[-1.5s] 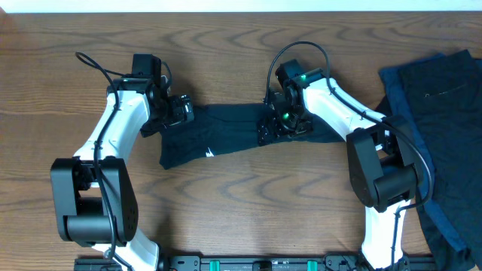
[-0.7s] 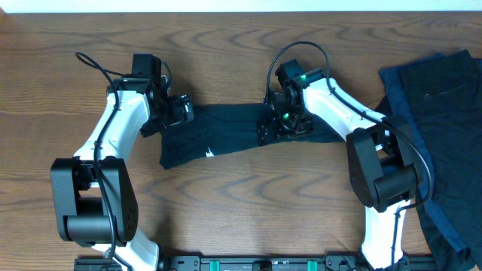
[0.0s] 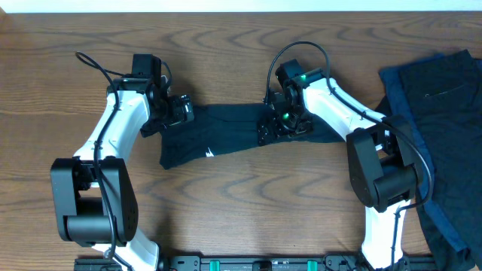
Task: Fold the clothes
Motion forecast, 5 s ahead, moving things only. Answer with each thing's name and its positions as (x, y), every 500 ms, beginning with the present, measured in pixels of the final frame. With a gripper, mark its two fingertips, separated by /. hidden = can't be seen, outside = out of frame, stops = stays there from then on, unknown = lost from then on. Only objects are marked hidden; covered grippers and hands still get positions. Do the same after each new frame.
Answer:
robot's left gripper: (157, 129)/(189, 117) (157, 129)/(189, 117) (157, 127)/(189, 115) (171, 125)/(201, 113) stops
robot's right gripper: (261, 143)/(289, 137) (261, 143)/(289, 137) (261, 143)/(289, 137) (274, 145)/(286, 142) (265, 109)/(265, 109) (259, 122)/(259, 122) (260, 134)/(260, 134) (250, 103)/(261, 101) (241, 120)/(254, 116) (242, 128)/(255, 125) (242, 137)/(254, 135)

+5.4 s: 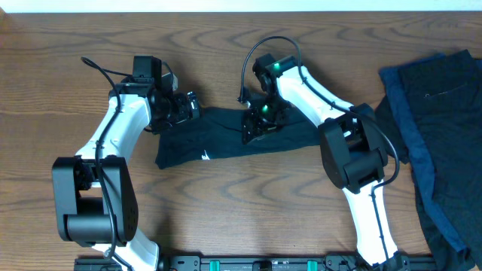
robot's right gripper: (244, 142)/(257, 140) (245, 151)/(260, 147) (252, 129)/(268, 126) (257, 128)/(274, 124) (263, 137)/(278, 133) (267, 145)/(280, 142) (265, 149)/(278, 146) (254, 129)/(267, 124) (257, 134)/(263, 132) (252, 140)/(260, 137) (248, 139)/(261, 133)

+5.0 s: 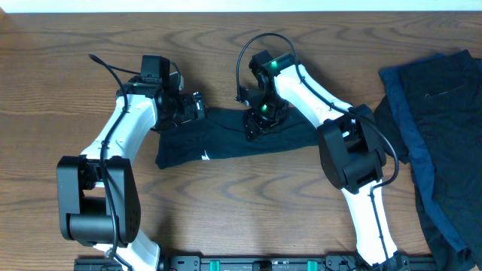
robot's left gripper: (173, 123)/(204, 112) (173, 123)/(203, 112) (173, 123)/(203, 112) (173, 123)/(203, 112) (173, 123)/(203, 112) (173, 123)/(203, 112) (173, 123)/(204, 112) (182, 116)/(202, 109) (216, 118)/(228, 116) (215, 126)/(227, 124) (215, 126)/(227, 124)
robot's right gripper: (248, 139)/(261, 133) (247, 144)/(257, 140) (246, 150)/(256, 146) (240, 146)/(252, 141) (233, 143)/(244, 139) (227, 146)/(237, 142) (222, 153)/(233, 148) (235, 133)/(244, 131) (260, 136)/(260, 136) (264, 136)/(264, 136) (273, 142)/(273, 142)

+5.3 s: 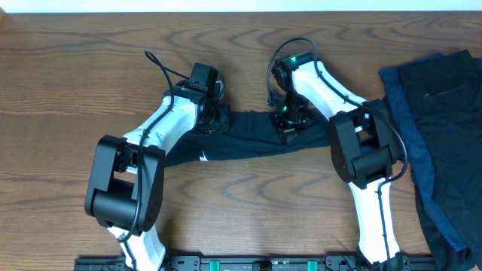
robot's left gripper: (215, 126)/(227, 124) (215, 126)/(227, 124) (215, 126)/(227, 124) (215, 126)/(227, 124) (215, 125)/(227, 124) (212, 125)/(224, 124) (212, 125)/(224, 124) (211, 109)/(225, 107) (174, 106)/(197, 101) (161, 113)/(188, 107) (160, 109)/(187, 102)
robot's right gripper: (286, 144)/(287, 144) (310, 148)/(311, 148) (310, 140)/(311, 140) (300, 124)/(303, 124) (323, 135)/(323, 135) (335, 141)/(336, 141) (336, 146)/(338, 146) (328, 111)/(355, 112) (336, 117)/(351, 117) (347, 134)/(364, 136) (342, 129)/(360, 132)

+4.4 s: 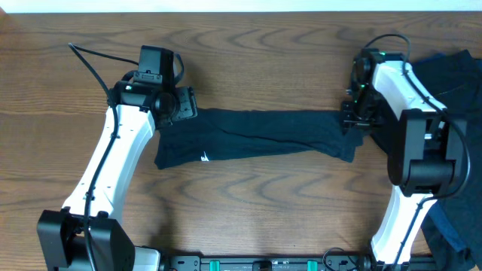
dark garment with white logo: (255, 135) (256, 135) (256, 135) (257, 135) (270, 128) (274, 125) (255, 130) (250, 131) stops
robot's right gripper: (346, 133)/(363, 135) (343, 130)/(361, 132) (340, 126)/(361, 129) (351, 128)/(354, 128) (365, 110)/(365, 110) (365, 95)/(365, 95) (311, 90)/(311, 90) (282, 94)/(282, 94) (261, 110)/(261, 110) (248, 125)/(267, 118) (256, 121)/(270, 113)

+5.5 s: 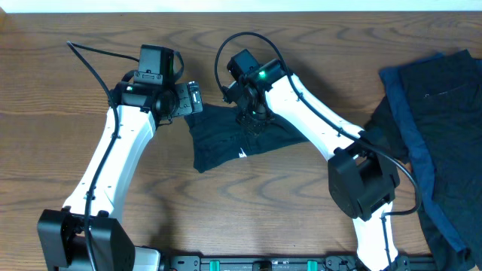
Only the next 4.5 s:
robot's left gripper: (155, 107)/(192, 99) (136, 110)/(171, 95) (127, 113)/(161, 96) stops
robot's right gripper: (249, 131)/(260, 118) (248, 138)/(258, 128) (246, 139)/(256, 128) (245, 137)/(254, 127) (247, 139)/(254, 132) (252, 137)/(252, 137) (251, 144)/(251, 144) (247, 137)/(255, 129) (279, 127)/(279, 127) (283, 144)/(284, 143)

